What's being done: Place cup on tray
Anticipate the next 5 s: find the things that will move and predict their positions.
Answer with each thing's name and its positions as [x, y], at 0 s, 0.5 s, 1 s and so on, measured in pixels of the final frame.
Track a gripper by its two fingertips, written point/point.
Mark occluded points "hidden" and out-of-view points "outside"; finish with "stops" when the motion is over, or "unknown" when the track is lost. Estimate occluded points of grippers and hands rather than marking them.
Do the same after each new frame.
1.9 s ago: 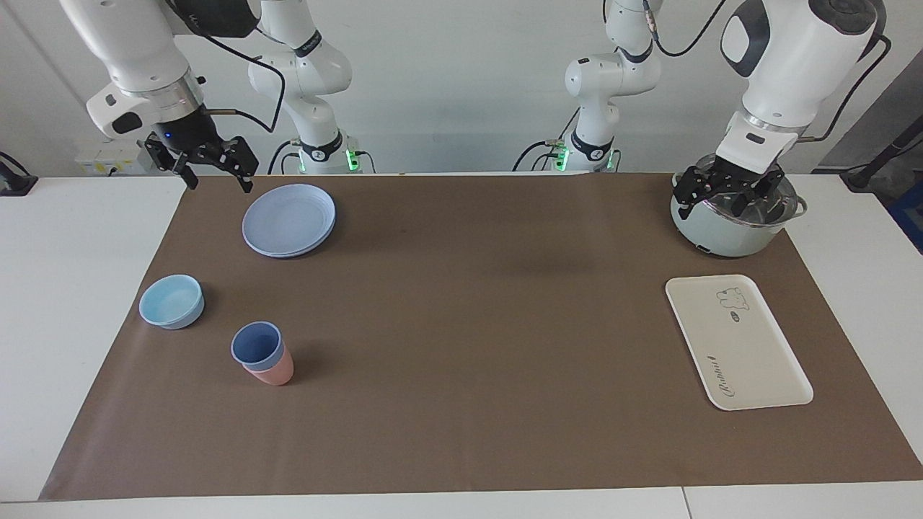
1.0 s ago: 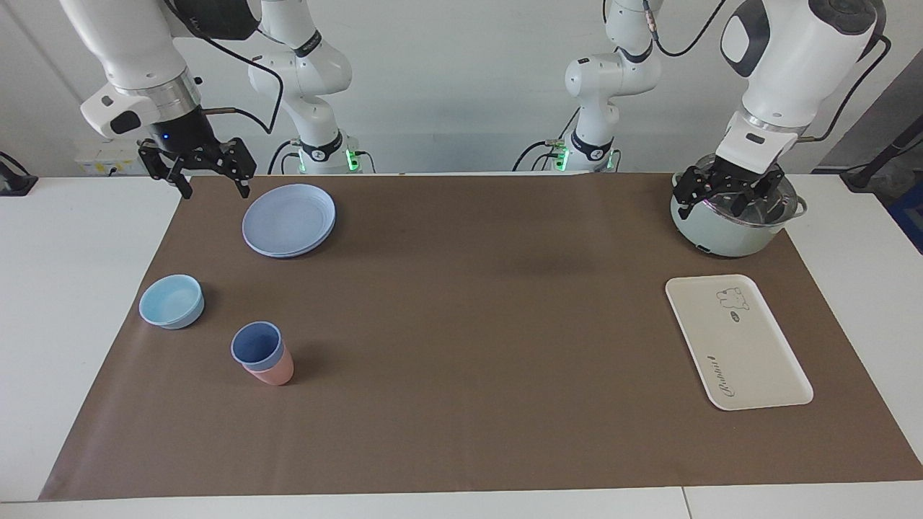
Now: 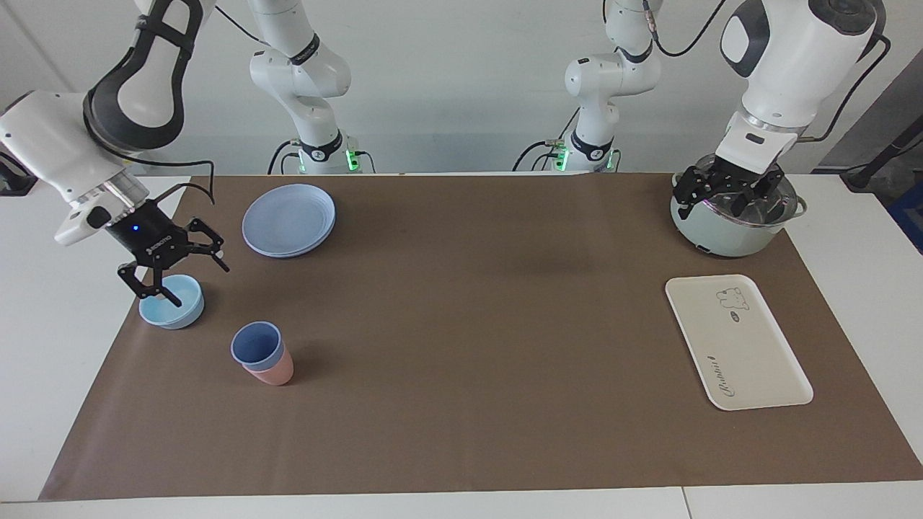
blue cup: [261, 349] [261, 349] [261, 349] [262, 352] [265, 352] [270, 351] [274, 341] [284, 308] [315, 275] [369, 252] [390, 244]
pink cup: [267, 359] [267, 359] [267, 359] [269, 361] [273, 361] [276, 360] [279, 349] [283, 315] [308, 281] [354, 256] [367, 248]
robot's left gripper: [686, 214]/[735, 211] [686, 214]/[735, 211] [686, 214]/[735, 211] [686, 214]/[735, 211] [686, 214]/[735, 211] [686, 214]/[735, 211] [687, 215]/[736, 211] [651, 214]/[693, 217] [541, 261]/[566, 263] [445, 251]/[468, 253] [410, 243]/[432, 244]
robot's right gripper: [182, 301]/[227, 270] [200, 337]/[238, 301] [225, 362]/[258, 326] [240, 374]/[275, 338] [248, 376]/[282, 340] [264, 378]/[297, 342] [270, 379]/[299, 347] [263, 354]/[296, 321] [298, 302]/[331, 271] [366, 272]/[393, 243] [372, 268]/[396, 240]

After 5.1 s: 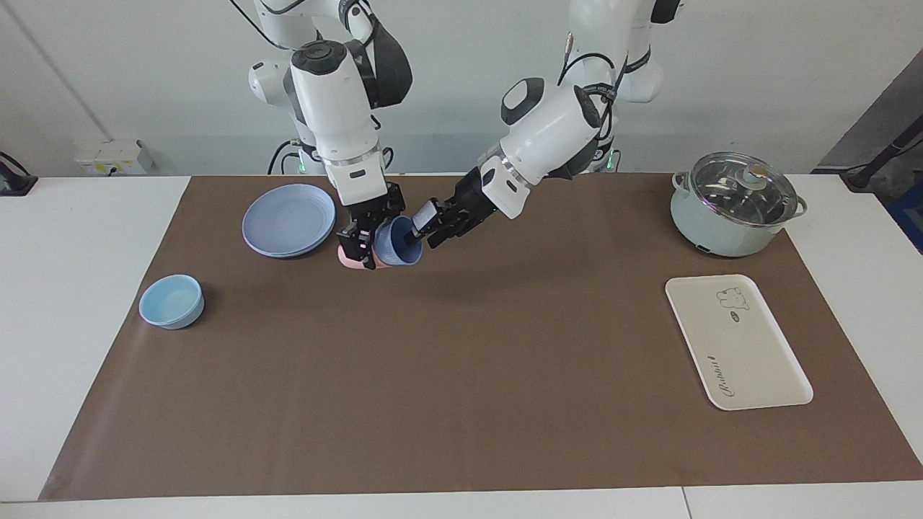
blue cup: [391, 244] [391, 242] [396, 242] [469, 271] [679, 309] [767, 321] [768, 324] [762, 328] stops
pink cup: [368, 248] [366, 248] [366, 248] [368, 248] [315, 281] [278, 312] [270, 342] [266, 355] stops
robot's left gripper: [408, 241]/[425, 242] [408, 240]/[412, 240] [430, 244]/[432, 244] [566, 297]/[567, 296] [718, 321]/[719, 320] [794, 312]/[795, 311] [790, 314]/[791, 313] [782, 317]/[804, 308] [745, 301]/[788, 297] [691, 244]/[743, 245] [692, 196]/[745, 196]
robot's right gripper: [372, 268]/[395, 240] [369, 267]/[393, 239] [369, 269]/[393, 241] [365, 270]/[390, 242] [315, 301]/[348, 270] [266, 343]/[300, 309] [262, 367]/[295, 334] [256, 375]/[287, 343] [261, 374]/[291, 343] [258, 373]/[293, 338] [244, 363]/[280, 326]

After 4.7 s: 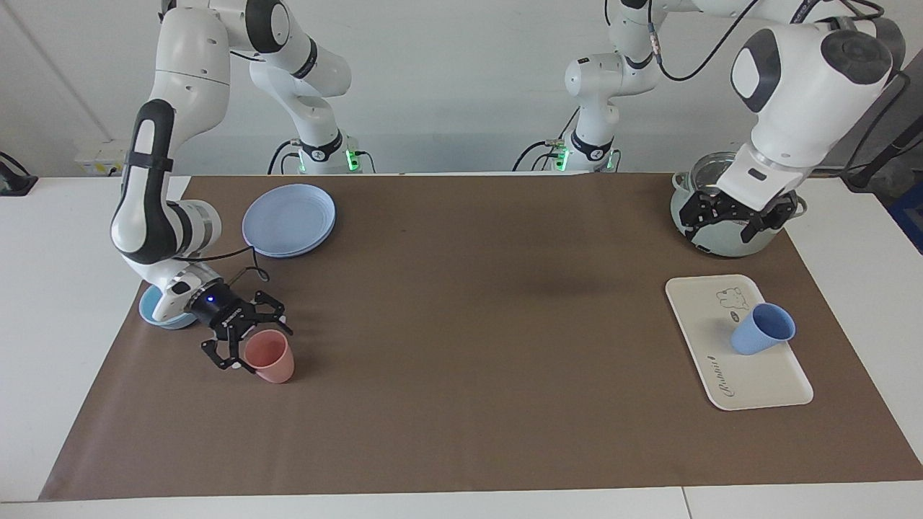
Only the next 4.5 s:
robot's right gripper: [255, 371]/[290, 335] [230, 344]/[267, 305] [218, 295]/[261, 260] [190, 239]/[246, 227] [185, 189]/[238, 187] [171, 188]/[225, 187] [176, 184]/[229, 183] [180, 183]/[232, 183] stops

